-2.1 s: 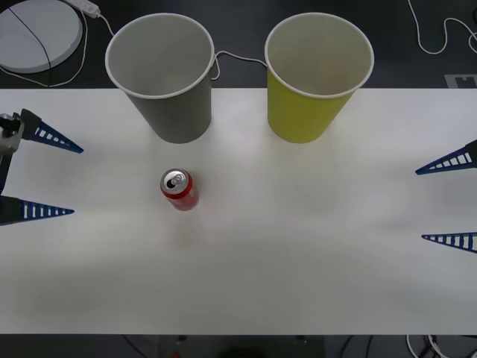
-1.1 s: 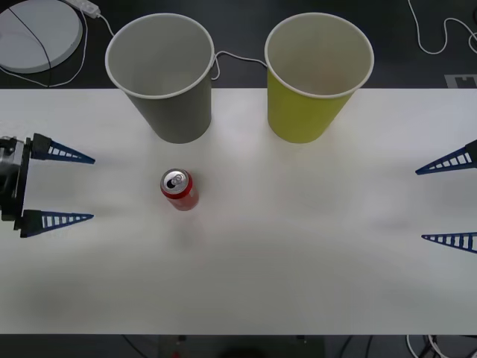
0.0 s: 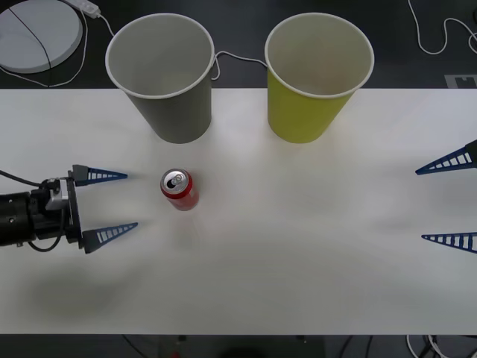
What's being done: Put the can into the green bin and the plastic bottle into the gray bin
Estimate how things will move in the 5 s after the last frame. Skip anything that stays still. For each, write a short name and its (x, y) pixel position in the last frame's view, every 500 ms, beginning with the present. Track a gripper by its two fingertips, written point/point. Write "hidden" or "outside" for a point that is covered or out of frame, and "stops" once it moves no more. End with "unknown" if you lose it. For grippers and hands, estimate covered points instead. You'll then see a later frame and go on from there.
red soda can: (180, 189) (180, 189) (180, 189) (180, 189) (180, 189) (180, 188) (160, 186) (125, 182) (92, 177) (84, 163) (104, 130)
left gripper: (127, 176)/(138, 224) (149, 175)/(162, 220) (165, 172)/(180, 216) (180, 165)/(196, 209) (187, 169)/(199, 201) (187, 172)/(196, 195) (168, 171)/(176, 193) (135, 169)/(141, 191) (104, 163)/(110, 187) (102, 149)/(107, 177) (126, 120)/(129, 148)

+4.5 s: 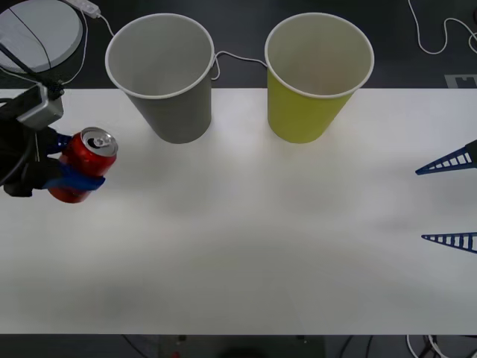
red soda can: (83, 165) (103, 132) (163, 84) (231, 50) (301, 21) (331, 8) (330, 30) (317, 91) (308, 97) stops
left gripper: (101, 151)/(105, 179) (124, 122)/(127, 150) (183, 78)/(186, 105) (252, 43)/(255, 68) (322, 12)/(327, 34) (352, 0)/(357, 18) (352, 0)/(363, 20) (337, 0)/(355, 30) (286, 7)/(297, 38) (201, 32)/(215, 73) (134, 66)/(146, 118)

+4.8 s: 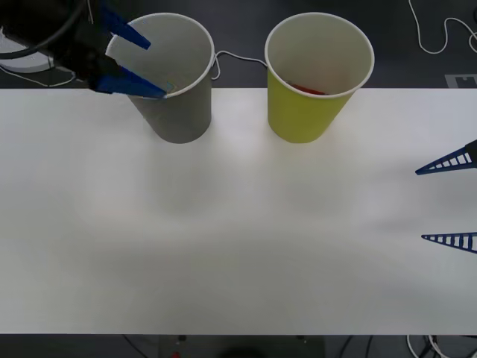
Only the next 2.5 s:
left gripper: (149, 47)/(166, 95) (114, 94)/(118, 152) (107, 128)/(101, 190) (109, 140)/(101, 202) (110, 152)/(102, 215) (111, 162)/(103, 225)

